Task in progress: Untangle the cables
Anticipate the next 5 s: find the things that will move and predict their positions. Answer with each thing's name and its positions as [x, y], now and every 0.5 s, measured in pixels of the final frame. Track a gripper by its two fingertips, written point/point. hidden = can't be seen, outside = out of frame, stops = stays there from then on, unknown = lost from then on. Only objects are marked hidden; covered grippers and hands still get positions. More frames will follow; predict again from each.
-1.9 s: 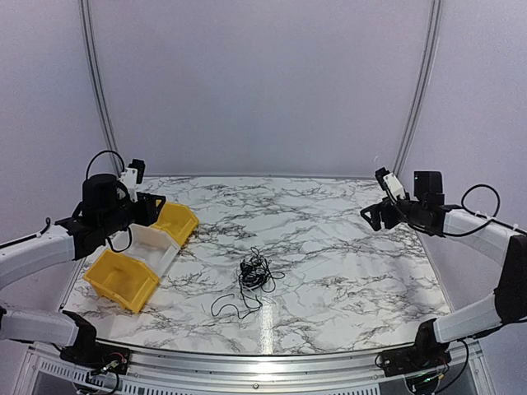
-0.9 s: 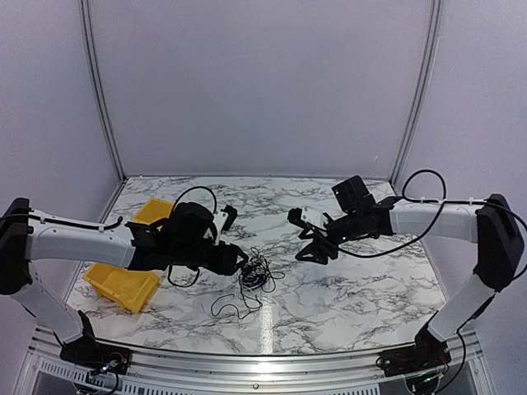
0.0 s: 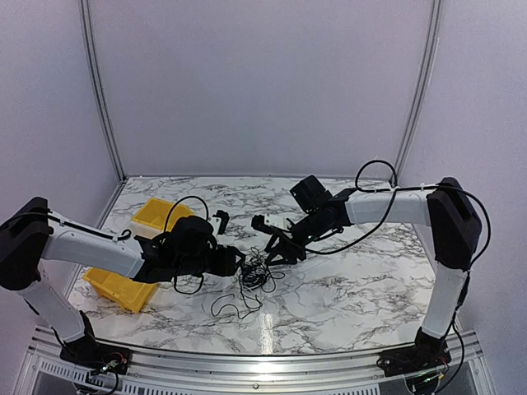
long thin black cable: [257, 270] [257, 270] [257, 270] [259, 269] [262, 260] [271, 234] [275, 223] [276, 245] [276, 252] [277, 254] [268, 250]
medium thin black cable: [254, 273] [254, 273] [254, 273] [254, 273] [258, 272] [278, 274] [286, 275] stops
thick black tangled cable: [254, 274] [254, 274] [254, 274] [255, 274] [259, 273] [280, 276] [289, 277] stops
robot's left gripper: [228, 255]/[244, 258] [232, 257]/[249, 259] [243, 257]/[260, 260] [243, 255]/[259, 254] [247, 252]/[259, 249] [246, 255]/[259, 251] [235, 264]/[248, 261] [202, 223]/[219, 224] [237, 197]/[255, 213] [253, 219]/[261, 231] [242, 217]/[242, 217]
robot's right gripper: [267, 263]/[268, 251] [266, 257]/[266, 257] [265, 256]/[265, 256] [265, 257]/[266, 256] [260, 224]/[260, 224] [255, 167]/[255, 166] [269, 125]/[269, 125] [268, 197]/[268, 197] [270, 210]/[270, 210] [272, 215]/[272, 215] [269, 224]/[267, 210]

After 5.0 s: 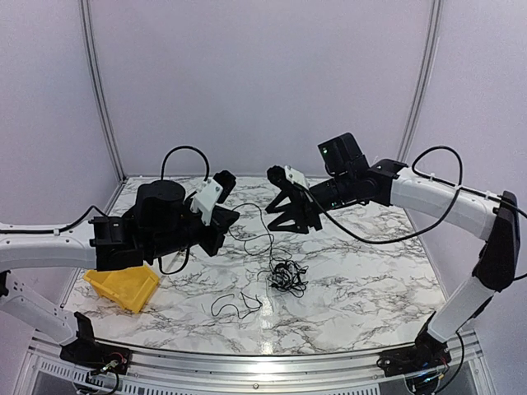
long thin black cable: [268, 249] [246, 251] [230, 246] [184, 211] [138, 157] [137, 141] [45, 136] [86, 124] [123, 134] [138, 137] [149, 134]
robot's left gripper: [237, 216]/[237, 216] [197, 219]/[197, 219] [168, 209]/[169, 209] [90, 143]/[90, 143] [34, 61]/[34, 61] [21, 24]/[22, 24] outside [25, 41]/[25, 41] [89, 53]/[90, 53] [96, 40]/[96, 40] [125, 34]/[125, 34]
robot's right gripper: [269, 228]/[267, 212] [269, 258]/[270, 242] [267, 277]/[269, 264] [268, 276]/[271, 263] [271, 270]/[274, 258] [273, 265]/[277, 254] stops

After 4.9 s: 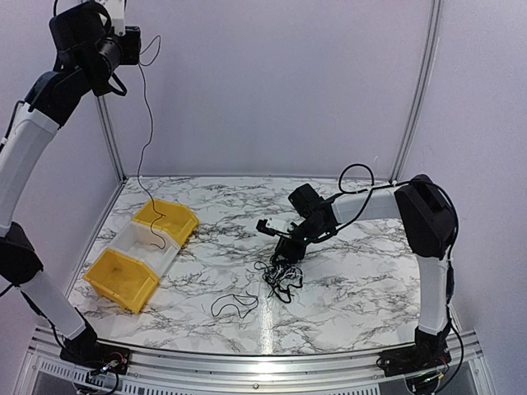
long thin black cable: [148, 136] [158, 122] [162, 137] [162, 171] [162, 205] [167, 217] [167, 218] [166, 219] hidden hidden [166, 220]
robot's left gripper: [124, 35]/[124, 35] [131, 17]/[132, 17] [119, 41]/[119, 41] [130, 112]/[131, 112] [145, 186]/[145, 186] [156, 210]/[156, 210] [156, 211]/[158, 211] [146, 201]/[157, 200] [198, 212]/[212, 218] [222, 285]/[233, 297] [221, 305]/[231, 317]
robot's right gripper: [275, 262]/[279, 251] [275, 262]/[279, 251] [275, 263]/[278, 252] [274, 264]/[277, 253] [271, 265]/[274, 254] [273, 269]/[276, 255] [274, 263]/[277, 249] [273, 265]/[276, 250] [277, 251]/[279, 239] [302, 262]/[302, 244] [280, 289]/[277, 269]

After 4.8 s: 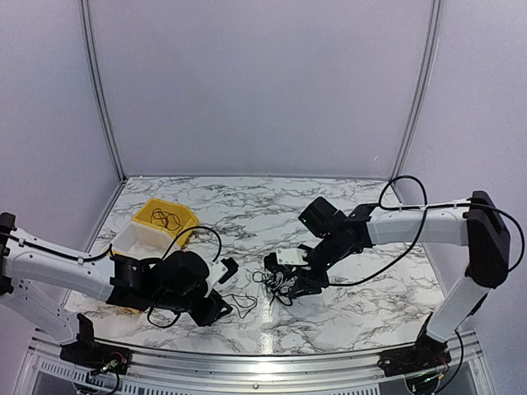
short thin black cable: [236, 305] [236, 305] [235, 303] [227, 281] [219, 259] [212, 239] [208, 239] [207, 234] [212, 227] [233, 218] [215, 217]
medium thin black cable: [275, 277] [275, 278] [276, 278] [280, 272] [284, 266] [288, 261] stops
thick black tangled cable: [282, 284] [282, 284] [282, 283] [286, 279] [290, 275] [293, 272] stops
robot's left gripper: [220, 299]/[231, 311] [221, 303]/[231, 314] [226, 308]/[230, 313] [222, 282]/[223, 282] [194, 244]/[195, 244] [198, 243]/[198, 243] [199, 238]/[199, 238] [199, 237]/[199, 238] [190, 232]/[190, 232] [171, 235]/[171, 235] [168, 224]/[169, 224]
robot's right gripper: [290, 295]/[287, 276] [272, 288]/[271, 271] [272, 284]/[273, 272] [286, 266]/[288, 258] [286, 251]/[288, 234] [252, 249]/[251, 229] [231, 257]/[228, 239] [223, 243]/[223, 229] [234, 241]/[234, 241] [302, 210]/[302, 210] [304, 205]/[304, 203]

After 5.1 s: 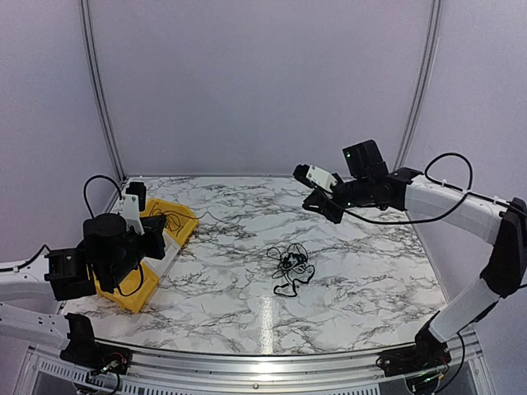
short thin black cable: [201, 217] [182, 196] [184, 191] [175, 190] [167, 206] [167, 214] [167, 217] [165, 218] hidden hidden [163, 219]
robot's left gripper: [164, 218]/[164, 218] [170, 177]/[170, 177] [175, 171]/[175, 171] [160, 173]/[160, 173] [151, 193]/[151, 193] [159, 213]/[159, 213] [165, 212]/[165, 212] [153, 213]/[162, 212] [139, 196]/[153, 196] [187, 216]/[203, 224] [240, 270]/[253, 276]
robot's right gripper: [304, 207]/[306, 203] [303, 240]/[306, 233] [303, 233]/[307, 225] [304, 229]/[308, 221] [305, 228]/[309, 219] [303, 231]/[307, 222] [301, 236]/[304, 227] [300, 237]/[304, 228] [302, 240]/[306, 231] [318, 265]/[325, 243] [315, 267]/[320, 250]

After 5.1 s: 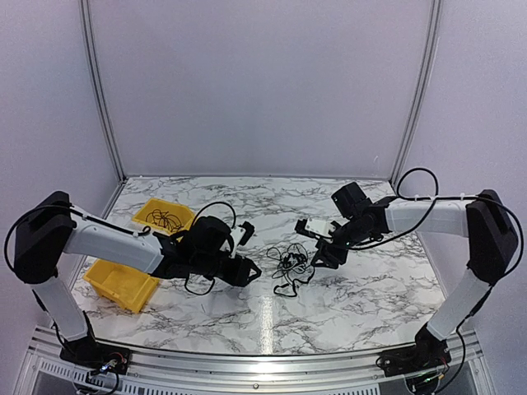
medium thin black cable: [288, 259] [288, 259] [286, 262] [270, 251] [225, 206] [100, 170] [119, 166] [157, 195] [151, 181] [142, 199] [142, 228]
thick black tangled cable: [293, 272] [293, 272] [293, 272] [293, 270] [294, 265] [295, 261] [299, 261] stops
robot's left gripper: [246, 267]/[259, 273] [260, 254]/[269, 252] [274, 253]/[274, 253] [243, 243]/[244, 243] [163, 170]/[164, 170] [94, 108]/[94, 108] [81, 104]/[81, 104] [141, 142]/[141, 142] [129, 123]/[129, 123] [117, 135]/[117, 135] [116, 183]/[116, 183]
robot's right gripper: [313, 264]/[318, 247] [301, 253]/[307, 237] [293, 262]/[298, 245] [291, 262]/[293, 256] [295, 256]/[297, 252] [298, 254]/[300, 249] [305, 256]/[311, 244] [310, 240]/[314, 222] [302, 256]/[306, 236] [301, 256]/[305, 237] [300, 261]/[304, 242]

